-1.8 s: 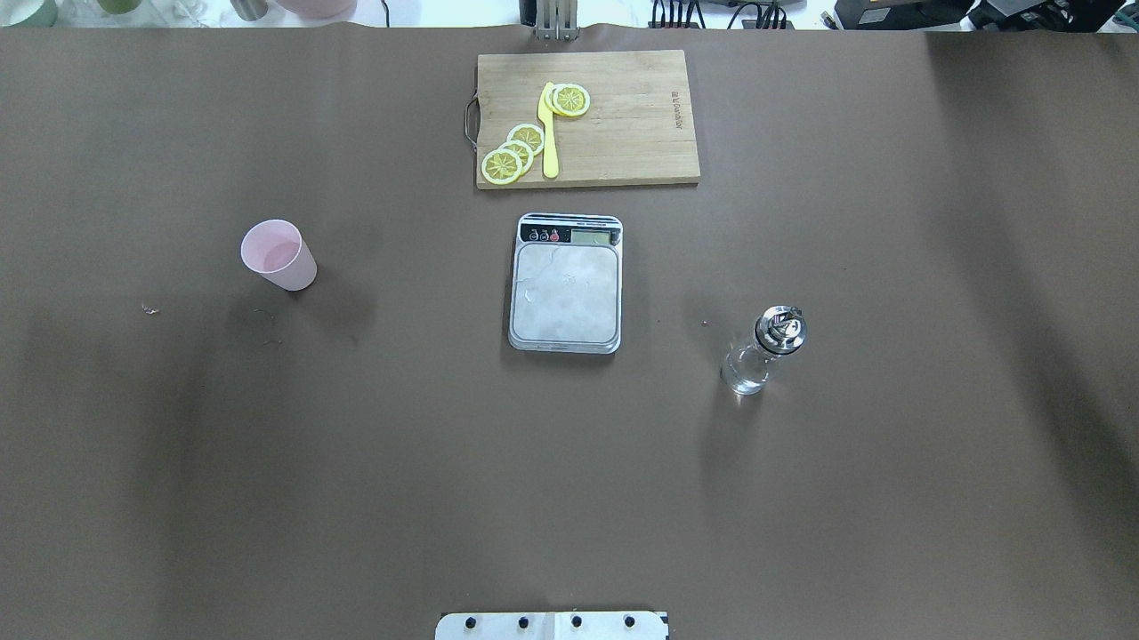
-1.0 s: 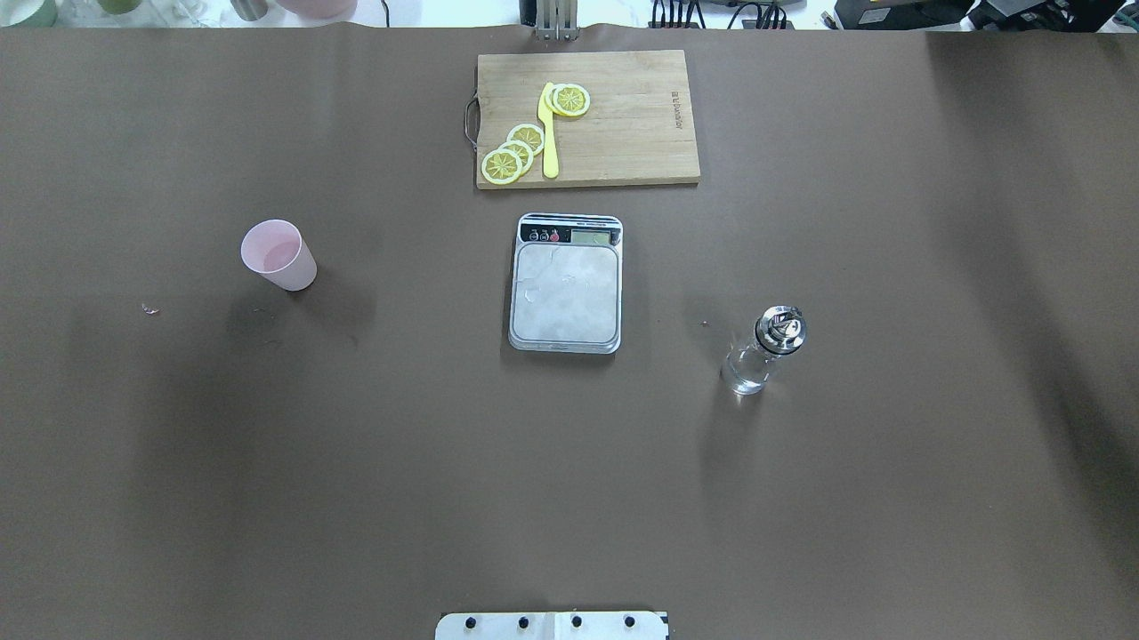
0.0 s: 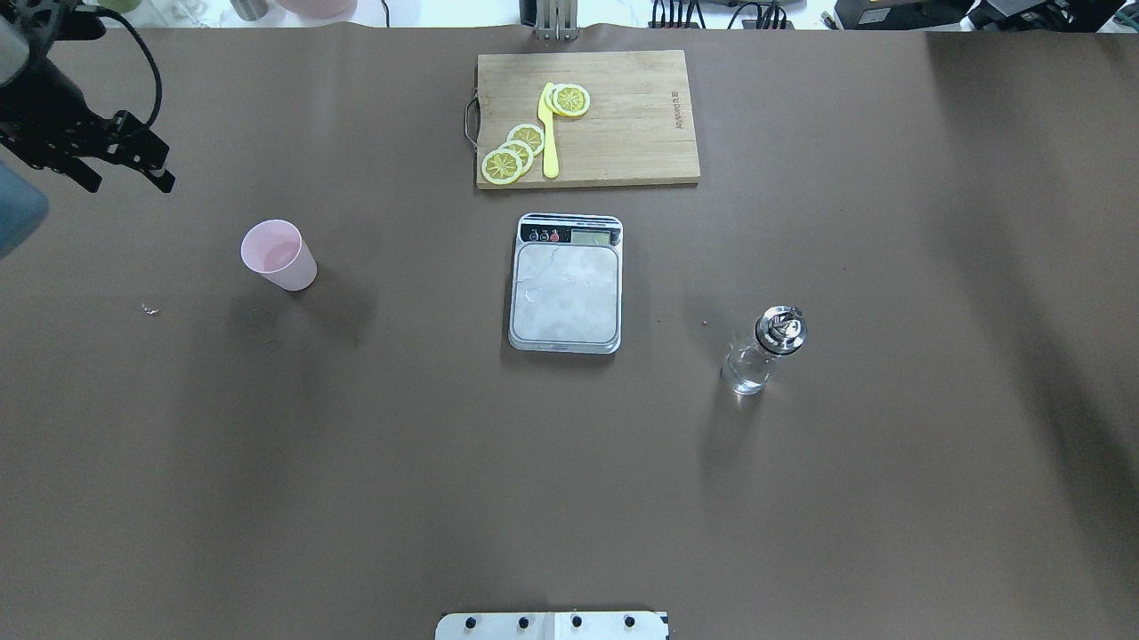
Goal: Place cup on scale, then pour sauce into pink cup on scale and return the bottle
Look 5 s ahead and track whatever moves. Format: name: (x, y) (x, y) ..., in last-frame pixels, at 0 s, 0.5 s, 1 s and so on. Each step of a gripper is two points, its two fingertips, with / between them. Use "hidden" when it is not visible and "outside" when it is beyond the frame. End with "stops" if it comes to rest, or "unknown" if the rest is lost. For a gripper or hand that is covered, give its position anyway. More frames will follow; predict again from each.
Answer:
pink plastic cup: (279, 254) (279, 254) (279, 254) (279, 254) (279, 254) (279, 254) (285, 253) (310, 234) (371, 214) (460, 221) (515, 236)
robot's left gripper: (98, 185)/(167, 186) (184, 220)/(251, 222) (207, 229)/(262, 233) (222, 233)/(266, 235) (231, 238)/(272, 240) (242, 244)/(275, 246) (259, 251)/(271, 252) (279, 239)/(281, 239) (339, 203)/(341, 203) (432, 228)/(434, 227) (498, 252)/(500, 252)

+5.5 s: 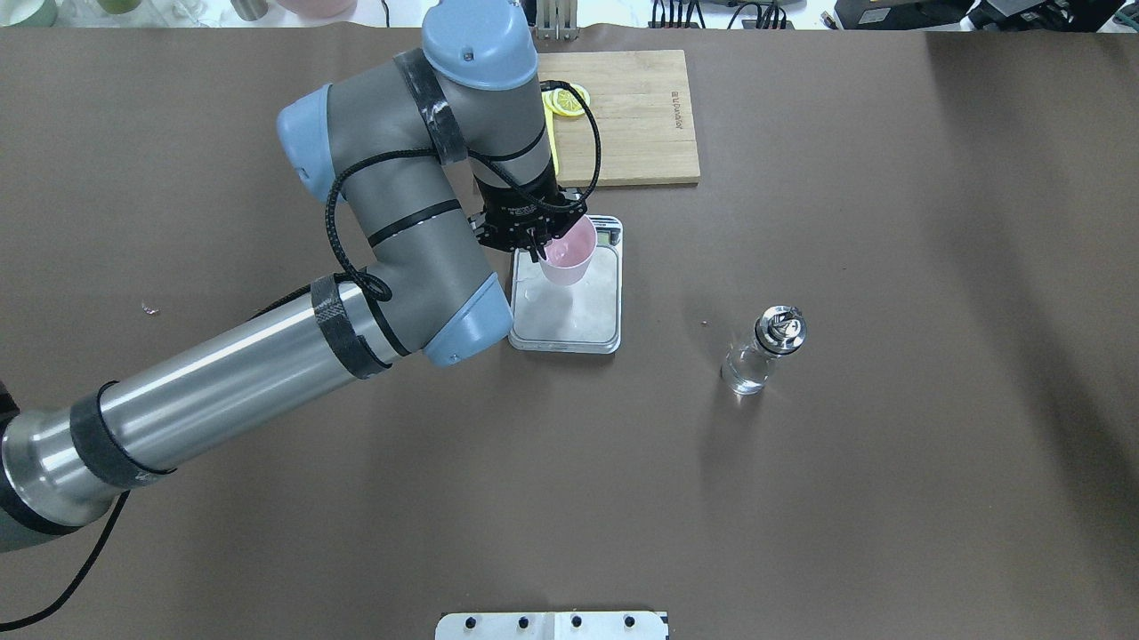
robot's left gripper: (536, 254)/(538, 253) (552, 268)/(554, 268) (548, 270)/(550, 269) (513, 266)/(560, 256) (460, 261)/(530, 251) (342, 216)/(414, 211) (212, 156)/(283, 158) (135, 132)/(206, 142) (90, 129)/(159, 145) (88, 129)/(156, 145) (83, 135)/(151, 151)
robot's right gripper: outside outside outside outside outside (1130, 184)/outside (1110, 191)/outside (1077, 212)/(1120, 175) (1034, 245)/(1069, 197) (982, 269)/(1014, 218) (935, 282)/(966, 230)

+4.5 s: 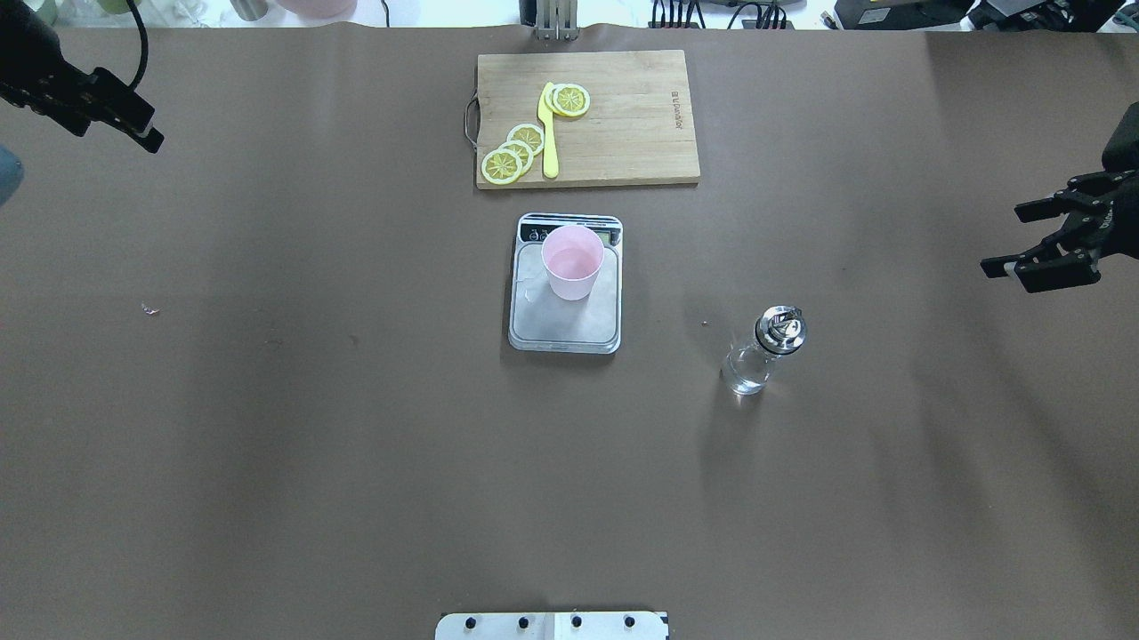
robot's right gripper: (984, 268)/(1016, 217) (936, 282)/(968, 230) (909, 296)/(938, 241) (864, 339)/(889, 280) (830, 377)/(855, 317) (801, 402)/(827, 342) (776, 401)/(804, 342) (763, 397)/(793, 339) (758, 394)/(788, 337) (746, 384)/(777, 330) (743, 374)/(776, 322)

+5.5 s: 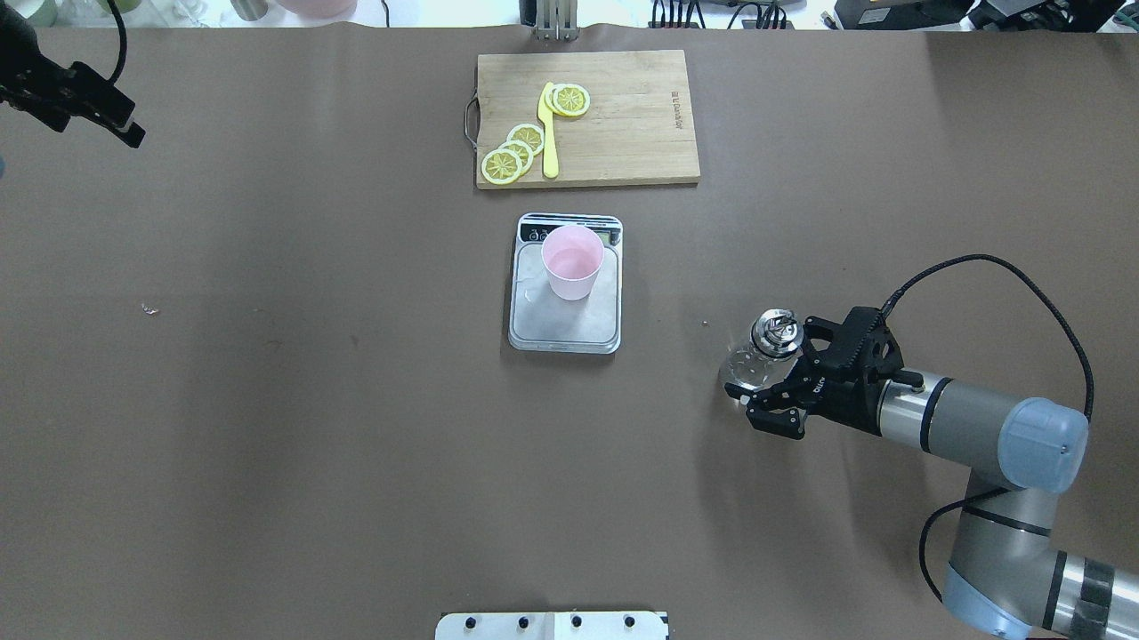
clear glass bottle with metal spout: (760, 354) (761, 354) (762, 354) (762, 354) (762, 354) (762, 354) (762, 354) (757, 356) (753, 357) (755, 352) (763, 318)
robot's right gripper: (728, 384)/(763, 332) (728, 385)/(764, 333) (728, 376)/(767, 325) (729, 376)/(768, 325) (726, 381)/(764, 331) (724, 381)/(763, 331) (725, 380)/(763, 330) (717, 380)/(753, 335) (714, 376)/(746, 336) (718, 365)/(746, 330) (727, 337)/(757, 303)

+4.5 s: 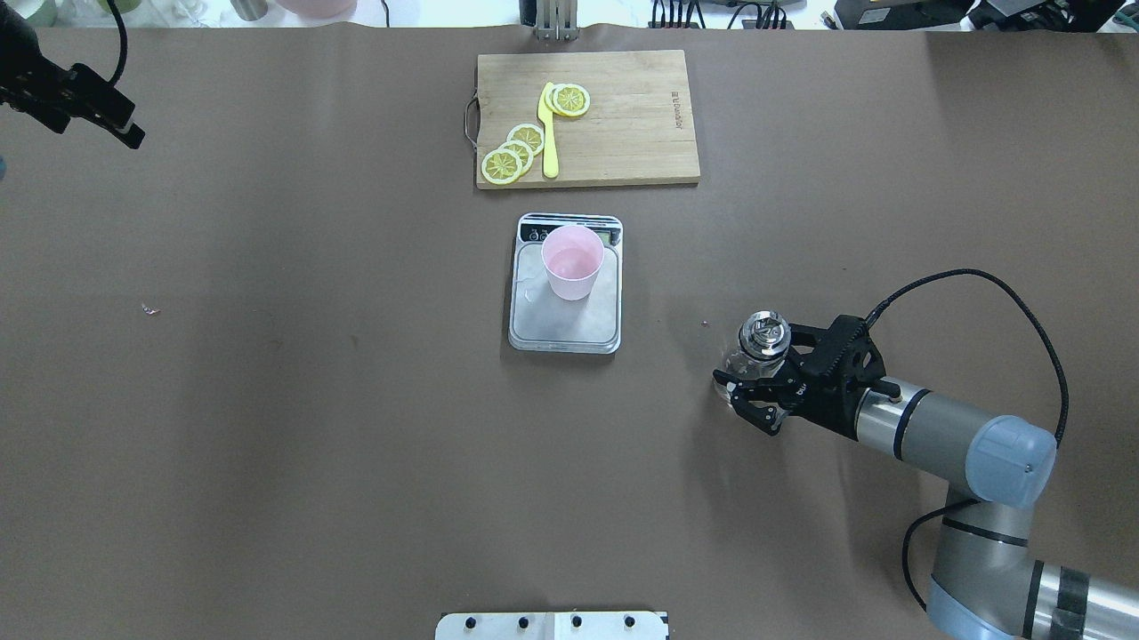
clear glass bottle with metal spout: (755, 354) (763, 320) (770, 286) (755, 259) (731, 234) (712, 212) (708, 199) (705, 196) (701, 208) stops
robot's left gripper: (67, 126)/(137, 141) (61, 122)/(132, 137) (25, 119)/(91, 141) outside/(20, 154) outside outside outside outside stops
robot's right gripper: (718, 366)/(746, 331) (727, 339)/(757, 304) (737, 300)/(771, 264) (745, 279)/(778, 239) (718, 257)/(749, 215) (708, 238)/(735, 191) (722, 219)/(742, 169) (720, 220)/(737, 169) (717, 231)/(731, 182) stops

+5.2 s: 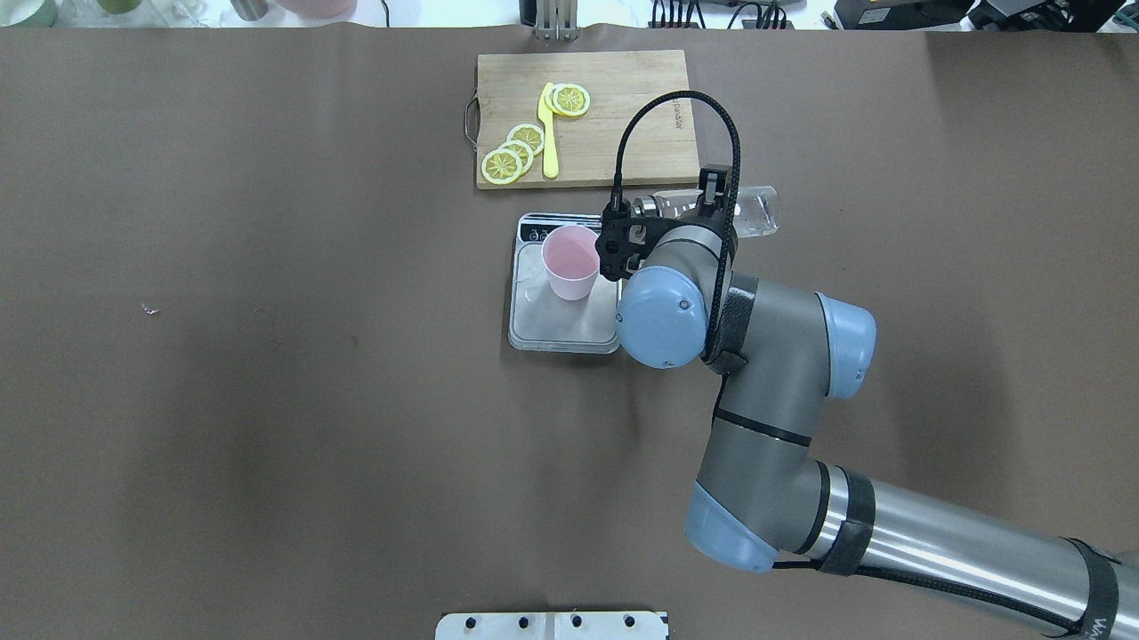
clear glass bottle with metal spout: (698, 213) (694, 206) (696, 199) (700, 197) (697, 197) (687, 194) (684, 191) (686, 192) (678, 200) (681, 210) (698, 212)
robot's right gripper: (717, 229)/(722, 181) (711, 223)/(715, 176) (718, 215)/(718, 167) (725, 211)/(722, 162) (720, 212)/(717, 164) (713, 209)/(709, 161) (711, 206)/(705, 158) (715, 208)/(712, 159) (691, 220)/(698, 171) (685, 236)/(707, 191) (691, 238)/(727, 197)

